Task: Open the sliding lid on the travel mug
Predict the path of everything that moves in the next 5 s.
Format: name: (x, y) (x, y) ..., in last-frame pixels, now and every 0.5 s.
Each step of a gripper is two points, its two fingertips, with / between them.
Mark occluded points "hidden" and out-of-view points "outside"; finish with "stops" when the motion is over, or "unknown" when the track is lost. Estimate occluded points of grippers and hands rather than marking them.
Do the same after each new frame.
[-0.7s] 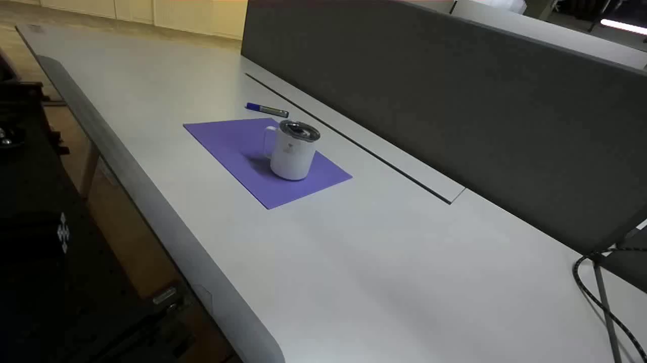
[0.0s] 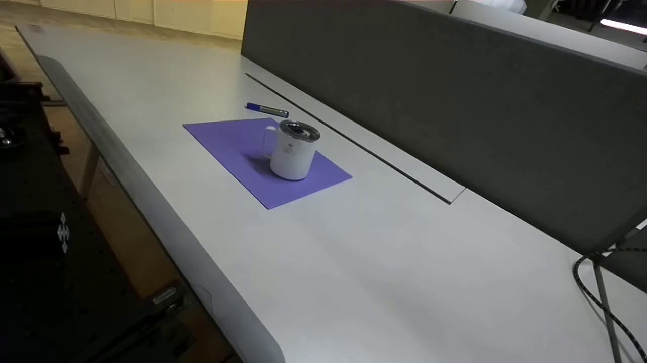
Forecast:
black robot gripper: outside outside outside (317, 50)/(319, 52) (316, 54)/(318, 56) (312, 72)/(314, 74) (294, 116)/(296, 118) (298, 125)/(300, 127) (303, 128)/(305, 130) (300, 124)/(302, 126) (297, 124)/(299, 126)

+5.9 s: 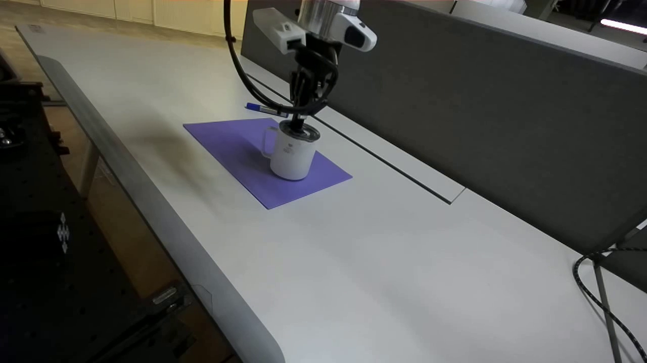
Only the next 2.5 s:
black robot gripper: (294, 129)/(296, 131) (297, 131)/(299, 133) (299, 128)/(301, 130) (297, 112)/(300, 114) (305, 95)/(316, 103) (316, 81)/(340, 97)

